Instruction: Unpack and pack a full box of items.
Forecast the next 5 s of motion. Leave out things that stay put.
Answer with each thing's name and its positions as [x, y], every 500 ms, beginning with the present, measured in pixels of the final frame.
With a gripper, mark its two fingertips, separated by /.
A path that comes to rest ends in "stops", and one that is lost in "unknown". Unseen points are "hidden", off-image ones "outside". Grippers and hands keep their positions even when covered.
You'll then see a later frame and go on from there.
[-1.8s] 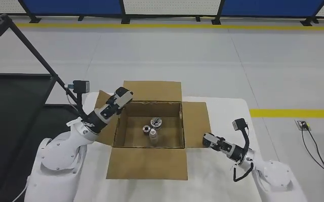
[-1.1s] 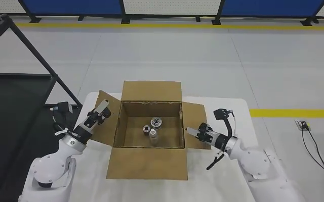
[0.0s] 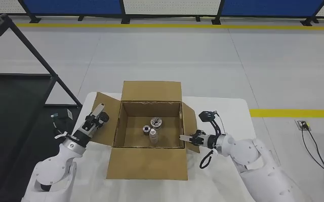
small white plastic bottle: [153, 137] [153, 137] hidden hidden hidden hidden hidden [150, 129] [169, 124] [202, 121] [225, 125]
robot's left gripper: [104, 113]/[102, 104] [104, 111]/[100, 103] [104, 111]/[100, 103] [95, 111]/[86, 104] stops
robot's right gripper: [179, 137]/[198, 134] [166, 134]/[189, 122] [162, 139]/[184, 124] [144, 141]/[167, 120] [141, 141]/[162, 121] [145, 140]/[162, 125] [149, 136]/[156, 130] [146, 126]/[151, 122] [159, 119]/[165, 115] [203, 114]/[211, 113] [224, 120]/[232, 120]

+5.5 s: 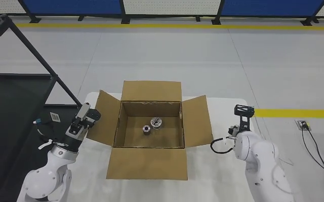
robot's left gripper: [95, 111]/[87, 104] [95, 111]/[87, 104] [95, 111]/[87, 104] [95, 111]/[87, 104] [95, 111]/[87, 104] [95, 111]/[87, 104] [82, 110]/[68, 104] [76, 112]/[60, 106] stops
robot's right gripper: [233, 127]/[240, 128] [233, 129]/[239, 130] [228, 129]/[242, 132] [225, 124]/[255, 133] [216, 110]/[252, 114] [166, 128]/[199, 108] [138, 132]/[163, 109] [138, 126]/[162, 110] [139, 127]/[163, 113] [140, 125]/[166, 116] [143, 122]/[169, 117]

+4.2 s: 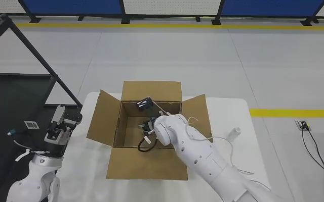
large round metal part: hidden hidden hidden hidden [156, 123] [154, 120] [153, 119] [158, 120] [162, 120] [163, 119] [184, 126]
robot's right gripper: [138, 127]/[163, 114] [142, 123]/[168, 116] [143, 122]/[169, 118] [145, 122]/[169, 119] [152, 122]/[163, 120] [149, 119]/[160, 117] [148, 118]/[158, 116] [150, 119]/[162, 117] [155, 121]/[166, 119] [152, 118]/[164, 115] [191, 123]/[203, 121]

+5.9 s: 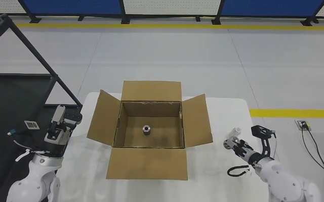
large round metal part: [230, 144] [231, 146] [232, 148] [233, 149] stops
robot's left gripper: [76, 112]/[60, 106] [76, 112]/[60, 106] [76, 112]/[60, 106] [76, 112]/[60, 106] [76, 112]/[60, 106] [76, 112]/[61, 107] [64, 115]/[44, 111] [55, 121]/[31, 118] [56, 121]/[32, 119] [56, 121]/[32, 119] [49, 124]/[23, 122]
robot's right gripper: [227, 140]/[238, 143] [228, 144]/[239, 147] [229, 146]/[240, 149] [228, 146]/[240, 149] [225, 146]/[244, 151] [222, 134]/[249, 138] [173, 143]/[199, 122] [137, 139]/[161, 121] [133, 136]/[157, 120] stops

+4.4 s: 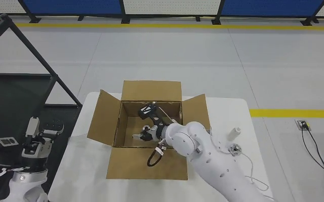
small metal cylinder: [146, 130] hidden hidden hidden hidden hidden hidden [137, 115] [140, 116] [143, 117] [143, 117]
robot's left gripper: [57, 121]/[33, 118] [50, 123]/[25, 122] [49, 124]/[22, 123] [51, 125]/[26, 123] [50, 125]/[25, 123] [51, 125]/[27, 123] [57, 123]/[35, 121] [59, 123]/[37, 121] [59, 123]/[38, 121] [60, 123]/[39, 121] [57, 123]/[35, 121]
robot's right gripper: [133, 137]/[156, 121] [134, 135]/[156, 120] [134, 135]/[157, 121] [136, 133]/[154, 125] [141, 132]/[152, 127] [141, 126]/[146, 124] [137, 121]/[142, 118] [133, 116]/[139, 113] [135, 117]/[140, 114] [139, 117]/[145, 114] [138, 117]/[144, 115]

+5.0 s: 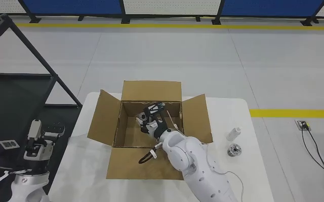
small metal cylinder: [143, 117] [195, 119] [234, 138] [225, 152] [218, 149] [217, 147] [218, 145] stops
robot's left gripper: [57, 123]/[35, 121] [68, 120]/[48, 116] [76, 117]/[59, 114] [79, 117]/[65, 113] [78, 117]/[64, 113] [77, 118]/[62, 114] [75, 118]/[60, 115] [75, 118]/[60, 115] [76, 117]/[62, 113] [76, 116]/[62, 111] [73, 116]/[57, 111]
robot's right gripper: [138, 117]/[144, 115] [184, 117]/[190, 115] [223, 135]/[230, 134] [218, 150]/[225, 149] [215, 147]/[221, 147] [213, 146]/[220, 145] [214, 144]/[220, 143] [210, 143]/[226, 142] [210, 141]/[239, 139] [209, 144]/[232, 134] [204, 145]/[222, 129]

